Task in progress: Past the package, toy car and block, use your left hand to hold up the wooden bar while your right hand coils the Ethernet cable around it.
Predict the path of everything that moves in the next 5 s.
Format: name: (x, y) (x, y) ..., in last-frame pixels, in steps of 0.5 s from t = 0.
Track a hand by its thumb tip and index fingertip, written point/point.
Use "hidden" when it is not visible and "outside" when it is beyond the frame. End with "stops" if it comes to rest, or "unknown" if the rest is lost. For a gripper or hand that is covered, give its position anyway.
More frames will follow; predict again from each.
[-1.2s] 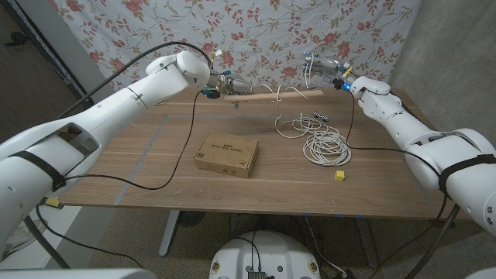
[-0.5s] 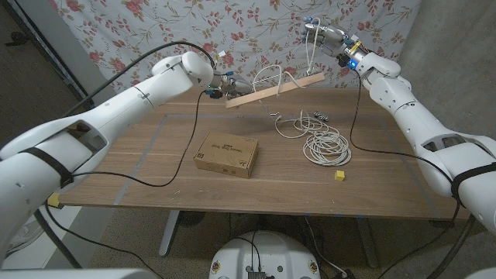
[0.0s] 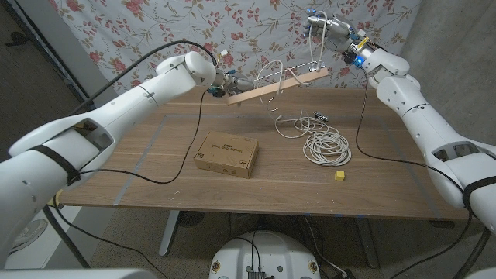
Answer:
wooden hanger bar: (277, 85) (276, 87) (271, 90) (266, 89) (265, 88) (263, 88) (263, 89) (261, 92) (255, 106) (251, 114) (253, 120)
small toy car: (321, 117) (321, 117) (321, 117) (321, 117) (321, 117) (321, 117) (330, 122) (336, 125) stops
left robot hand: (248, 89)/(253, 88) (249, 86)/(255, 85) (248, 84)/(254, 83) (248, 82)/(255, 83) (248, 81)/(255, 82) (247, 80)/(254, 81) (246, 81)/(253, 82) (244, 84)/(251, 85) (238, 97)/(245, 99) (231, 107)/(239, 108) (228, 118)/(237, 118)
right robot hand: (307, 33)/(306, 24) (302, 40)/(299, 31) (295, 50)/(291, 40) (285, 64)/(293, 37) (291, 80)/(293, 50) (310, 80)/(309, 55) (315, 77)/(323, 51) (305, 74)/(319, 49) (293, 67)/(303, 46) (287, 51)/(299, 27) (284, 46)/(296, 22)

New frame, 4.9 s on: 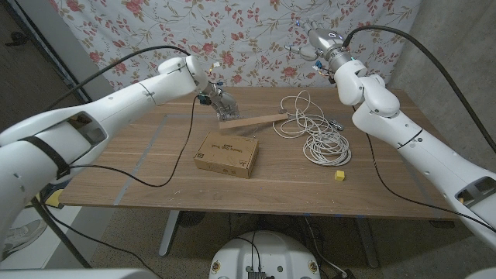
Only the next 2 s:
left robot hand: (229, 117)/(236, 117) (228, 122)/(237, 120) (217, 112)/(243, 108) (219, 94)/(237, 81) (222, 77)/(230, 54)
right robot hand: (284, 47)/(297, 22) (283, 45)/(295, 19) (283, 42)/(294, 22) (288, 53)/(293, 31) (293, 64)/(291, 41)

